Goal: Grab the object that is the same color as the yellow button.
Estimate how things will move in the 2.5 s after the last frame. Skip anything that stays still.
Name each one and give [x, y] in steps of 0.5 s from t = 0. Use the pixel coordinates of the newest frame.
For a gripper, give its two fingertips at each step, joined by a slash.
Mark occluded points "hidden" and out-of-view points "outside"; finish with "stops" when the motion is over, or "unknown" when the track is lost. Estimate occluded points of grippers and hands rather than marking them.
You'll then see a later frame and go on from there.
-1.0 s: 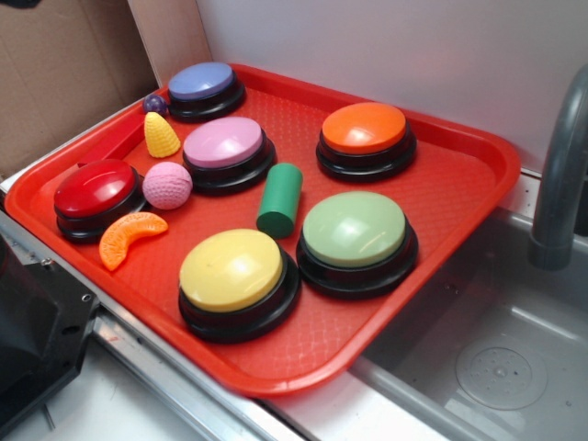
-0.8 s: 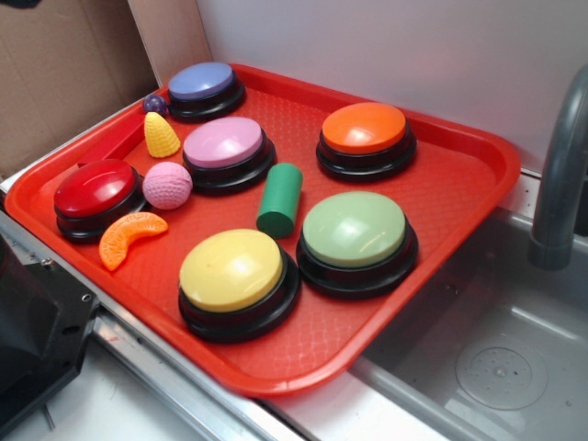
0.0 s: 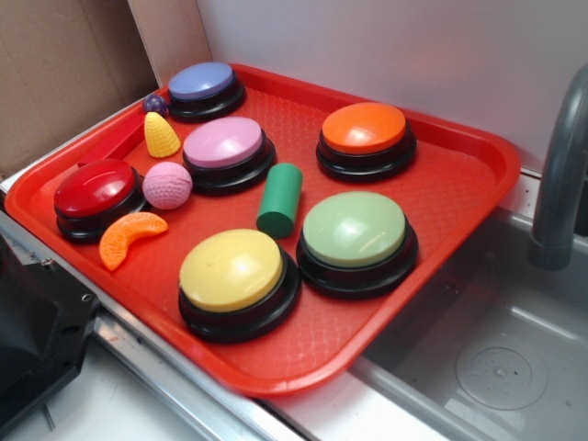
yellow toy corn piece: [161, 137] [161, 137] [161, 137] [160, 137] [155, 138] [150, 126]
robot's right gripper: outside [87, 30]/[155, 21] [115, 94]/[179, 87] [124, 138]/[185, 134] [137, 150]/[183, 146] [137, 127]/[180, 124]

